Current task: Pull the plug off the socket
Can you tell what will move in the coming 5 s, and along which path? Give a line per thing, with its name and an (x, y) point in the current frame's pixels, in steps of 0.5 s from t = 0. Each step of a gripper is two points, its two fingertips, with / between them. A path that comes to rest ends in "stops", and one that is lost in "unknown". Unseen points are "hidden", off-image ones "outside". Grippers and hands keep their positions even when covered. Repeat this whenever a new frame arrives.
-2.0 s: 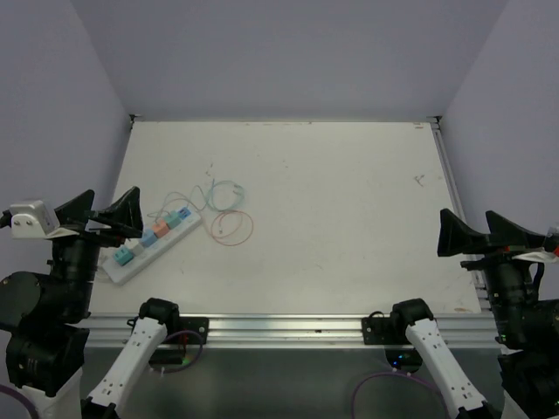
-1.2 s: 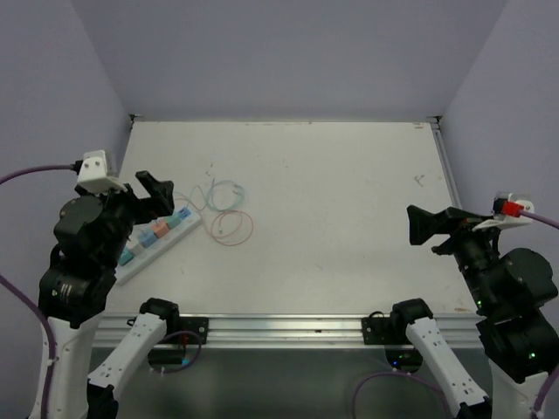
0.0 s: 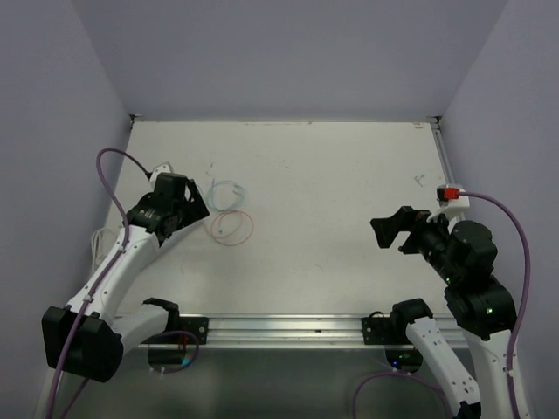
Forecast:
white power strip: (151, 245) (151, 245) (151, 245) (151, 245) (151, 245) (151, 246) (150, 247) (170, 235) (245, 216) (260, 213) (260, 213)
blue charger plug: hidden (148, 237) hidden hidden hidden hidden hidden (171, 228) (239, 206) (256, 202) (258, 202)
orange charger plug: hidden (161, 229) (161, 229) (161, 229) (161, 229) (161, 229) (161, 230) (181, 222) (254, 204) (271, 205) (272, 205)
light teal charger plug: hidden (173, 219) (173, 219) (173, 219) (173, 219) (173, 220) (173, 221) (195, 214) (268, 203) (285, 207) (286, 208)
light blue coiled cable: (224, 196) (224, 196) (224, 196) (224, 196) (224, 196) (224, 196) (224, 196) (231, 191) hidden hidden (296, 177)
orange coiled cable: (231, 228) (231, 228) (231, 228) (231, 228) (231, 228) (231, 228) (231, 227) (240, 224) (314, 217) (330, 218) (331, 218)
white power cord: (103, 253) (103, 253) (103, 253) (103, 253) (103, 253) (103, 253) (102, 254) (106, 244) (184, 191) (212, 178) (215, 177)
robot's left gripper: (173, 224)/(202, 211) (177, 197)/(208, 197) (181, 205)/(209, 211) (180, 208)/(208, 214) (178, 209)/(206, 216) (176, 213)/(204, 220) (183, 214)/(201, 218) (204, 207)/(216, 209) (288, 197)/(297, 199) (315, 204)/(339, 214) (276, 159)/(306, 164)
robot's right gripper: (373, 219)/(403, 219) (362, 220)/(391, 220) (352, 220)/(379, 220) (351, 220)/(378, 220) (351, 220)/(377, 220) (350, 221)/(377, 220) (351, 222)/(377, 221) (352, 222)/(379, 221) (356, 222)/(383, 221) (359, 220)/(388, 218) (350, 211)/(379, 205)

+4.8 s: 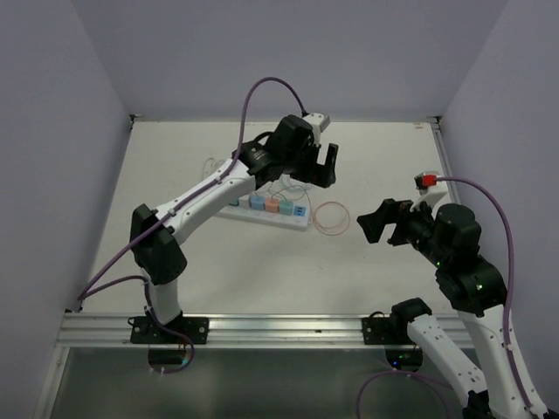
white power strip: (260, 213) (260, 213) (260, 213) (260, 213) (256, 217) (250, 227) (249, 229) (250, 230) (250, 229) (249, 227) (254, 221)
dark teal USB adapter: (231, 198) (231, 198) (231, 198) (231, 198) (229, 199) (231, 197) (232, 197) (232, 197) (233, 197) (235, 193) (247, 184)
white charger plug: (245, 199) (245, 199) (245, 199) (245, 199) (241, 202) (241, 204) (242, 205) (242, 205) (242, 205) (244, 202) (255, 194)
blue charger plug: (258, 202) (258, 202) (258, 202) (258, 202) (254, 206) (249, 213) (248, 215) (248, 216) (248, 215) (249, 213) (257, 206)
orange charger plug: (272, 205) (272, 205) (272, 205) (272, 205) (267, 211) (258, 224) hidden hidden hidden (255, 225) (260, 219)
light teal charger plug: (286, 208) (286, 208) (286, 208) (286, 208) hidden hidden hidden hidden hidden hidden (265, 234)
white power cord: (215, 177) (215, 177) (215, 177) (215, 177) (217, 176) (237, 172) (243, 171) (243, 171) (244, 171) (248, 169) (261, 164)
robot's left gripper: (305, 171)/(334, 180) (227, 170)/(257, 169) (175, 214)/(203, 204) (171, 220)/(199, 210) (172, 221)/(199, 210) (174, 220)/(201, 210) (175, 220)/(202, 210) (176, 220)/(203, 210) (186, 230)/(211, 219) (220, 246)/(241, 232) (231, 247)/(249, 231)
robot's right gripper: (359, 216)/(388, 212) (327, 210)/(352, 203) (295, 218)/(316, 204) (289, 218)/(307, 200) (282, 228)/(300, 210) (266, 267)/(285, 248) (267, 243)/(289, 230) (256, 247)/(276, 235) (259, 243)/(267, 238) (258, 241)/(266, 238) (262, 234)/(270, 233)

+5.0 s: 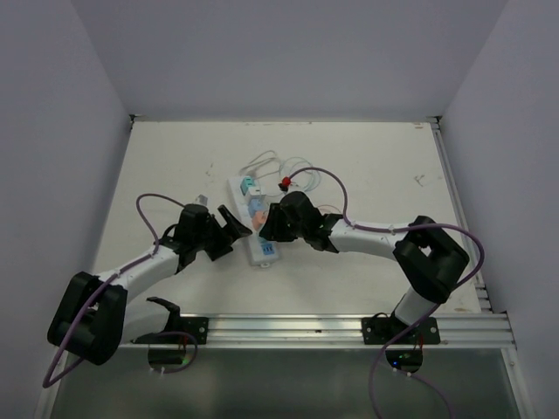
light teal charger plug: (265, 234) (265, 233) (266, 232) (266, 232) (266, 233) (278, 228) (304, 228) (320, 230) (325, 230) hidden hidden
robot's left gripper: (232, 247)/(250, 232) (241, 247)/(255, 236) (252, 247)/(263, 240) (254, 248)/(262, 243) (252, 248)/(259, 244) (246, 248)/(254, 243) stops
robot's right gripper: (262, 233)/(270, 233) (263, 232)/(270, 233) (263, 232)/(270, 233) (264, 232)/(271, 233) (265, 233)/(272, 235) (279, 226)/(285, 228) (311, 224)/(318, 227) (317, 224)/(334, 234) (315, 217)/(336, 224) (264, 218)/(285, 223) (252, 216)/(268, 220)

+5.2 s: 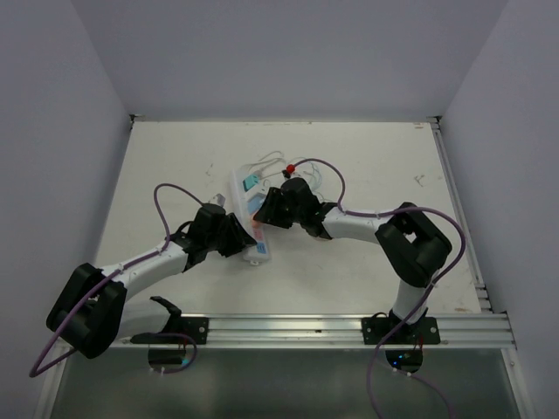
white power strip: (250, 215) (249, 215) (247, 218) (248, 223) (250, 228) (246, 225) stops
dark teal USB adapter: (251, 182) (249, 182) (247, 185) (248, 189) (252, 194) (245, 191) stops
white charger plug: (257, 192) (256, 192) (253, 195) (254, 199) (258, 204) (251, 202) stops
blue charger plug: (256, 204) (255, 204) (253, 207) (254, 211) (257, 216) (251, 215) stops
orange charger plug: (258, 218) (258, 218) (257, 221) (257, 225) (258, 230) (263, 224) (303, 217) (311, 222) stops
robot's right gripper: (255, 217)/(265, 220) (255, 218)/(262, 220) (254, 222)/(261, 223) (255, 224)/(261, 225) (259, 230)/(265, 231) (262, 223)/(269, 224) (299, 215)/(305, 218) (309, 216)/(318, 220) (319, 217)/(340, 225) (304, 212)/(327, 217) (256, 211)/(277, 214)

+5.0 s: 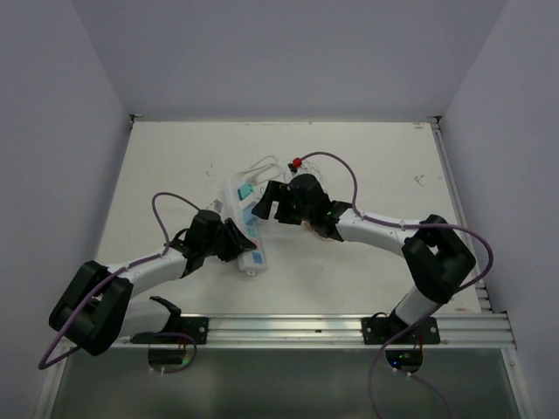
white power strip: (245, 225) (245, 225) (245, 225) (250, 233) (252, 236) (256, 240) (248, 236) stops
dark teal USB adapter: (245, 190) (245, 191) (245, 192) (249, 199) (252, 201) (257, 204) (243, 201) stops
white charger plug: (252, 201) (252, 202) (251, 202) (256, 209) (259, 211) (263, 214) (252, 212) stops
blue charger plug: (252, 214) (252, 214) (251, 215) (257, 222) (259, 224) (263, 227) (266, 219) (283, 216) (311, 210) (318, 213) (316, 217)
orange charger plug: (313, 221) hidden hidden hidden hidden hidden hidden hidden (314, 224) (314, 231) (314, 234)
robot's right gripper: (254, 211)/(275, 214) (245, 218)/(260, 220) (248, 219)/(254, 220) (254, 227)/(260, 228) (256, 228)/(262, 229) (261, 231)/(267, 232) (264, 220)/(270, 221) (288, 209)/(294, 211) (318, 206)/(324, 209) (320, 203)/(341, 213) (303, 189)/(327, 193)

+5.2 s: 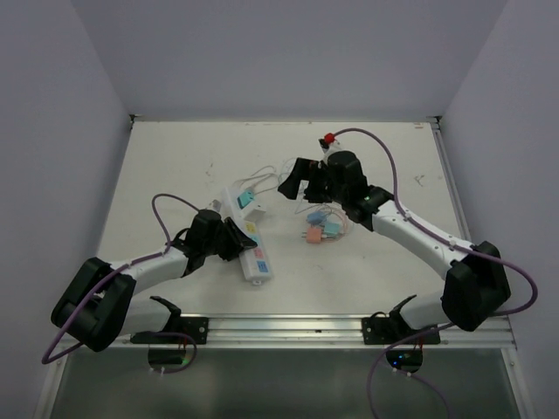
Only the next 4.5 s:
white power strip: (247, 234) (249, 237) (249, 238) (249, 239) (248, 242) (248, 246) stops
dark teal USB adapter: (245, 199) (247, 202) (248, 203) (248, 205) (247, 207) (246, 210) stops
white charger plug: (253, 210) (255, 213) (256, 215) (255, 216) (255, 218) (254, 222) (255, 225) (262, 222) (273, 213) (314, 197)
robot's right gripper: (280, 189)/(304, 191) (250, 210)/(273, 212) (245, 215)/(267, 218) (249, 215)/(263, 217) (249, 218)/(262, 219) (249, 224)/(261, 225) (250, 225)/(263, 226) (256, 228)/(269, 230) (266, 210)/(278, 213) (310, 195)/(323, 200)

